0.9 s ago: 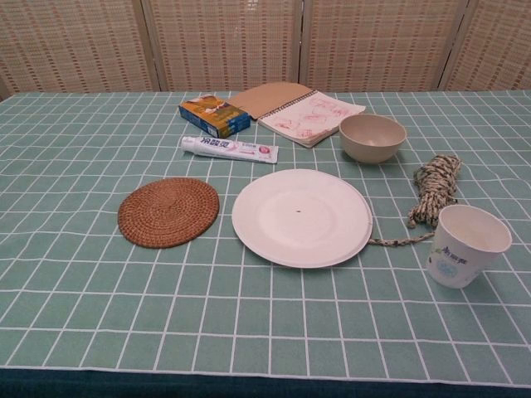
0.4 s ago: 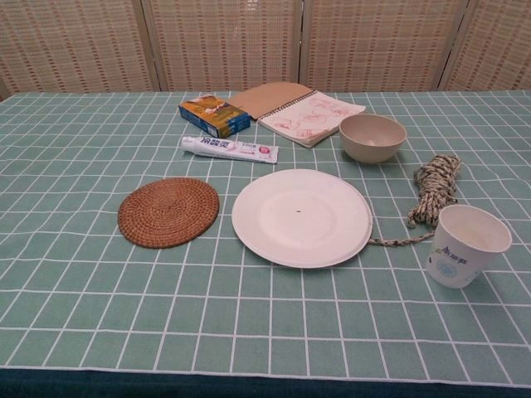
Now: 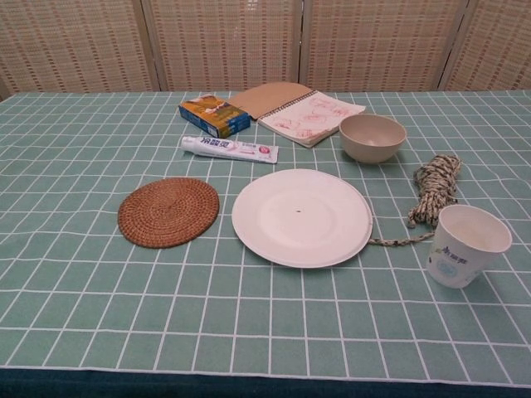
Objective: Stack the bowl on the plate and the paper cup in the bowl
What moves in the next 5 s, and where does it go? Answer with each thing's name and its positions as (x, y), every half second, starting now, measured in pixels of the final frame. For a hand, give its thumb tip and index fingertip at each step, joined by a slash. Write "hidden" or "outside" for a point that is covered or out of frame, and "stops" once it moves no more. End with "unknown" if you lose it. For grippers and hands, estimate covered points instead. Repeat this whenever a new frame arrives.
beige bowl: (373, 138) (373, 138) (373, 138) (373, 138) (373, 138) (376, 128) (329, 132) (295, 172) (300, 197) stops
robot hand: outside (468, 116)/(438, 83) (410, 143)/(393, 117) (389, 153)/(378, 135) (381, 158)/(377, 144) (379, 154)/(382, 141) (337, 160)/(338, 148) (310, 200)/(309, 187) (327, 211)/(322, 203) (348, 183)/(309, 156) (471, 214)/(402, 154)

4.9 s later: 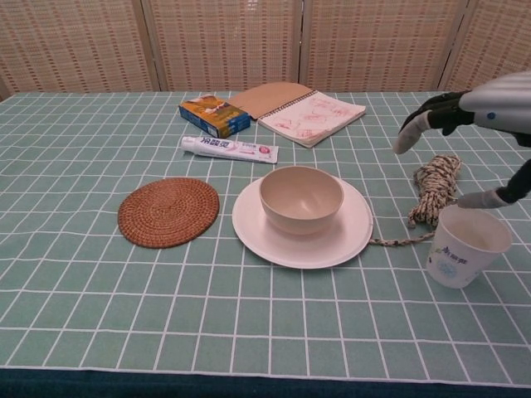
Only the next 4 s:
white paper cup: (465, 246) (465, 246) (464, 244) (436, 211) (360, 164) (306, 172) (301, 186) (301, 192) (301, 192)
robot hand: (458, 201)/(397, 151) (522, 262)/(424, 168) (493, 261)/(430, 206) (448, 227)/(408, 195) (369, 176)/(336, 146) (312, 183)/(280, 156) (315, 185)/(274, 144) (380, 156)/(326, 85) (460, 133)/(407, 51)

